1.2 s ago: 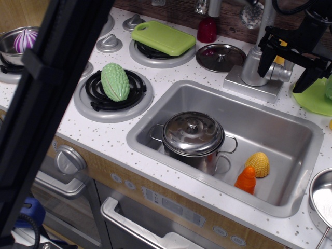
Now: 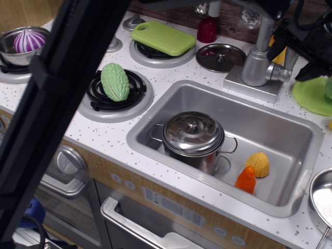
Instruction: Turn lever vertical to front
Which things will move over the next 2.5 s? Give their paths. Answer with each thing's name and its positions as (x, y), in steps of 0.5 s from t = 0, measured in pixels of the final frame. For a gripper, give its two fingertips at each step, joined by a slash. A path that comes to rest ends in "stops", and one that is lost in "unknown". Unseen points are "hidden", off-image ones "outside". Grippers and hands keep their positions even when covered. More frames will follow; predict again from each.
silver faucet lever: (288, 60) (288, 60) (289, 61) (286, 70) (281, 83) (281, 86)
black robot gripper: (269, 59)/(298, 80) (276, 46)/(301, 62) (283, 47)/(302, 58) (279, 65)/(297, 73) (269, 92)/(288, 98) (267, 97)/(288, 102)

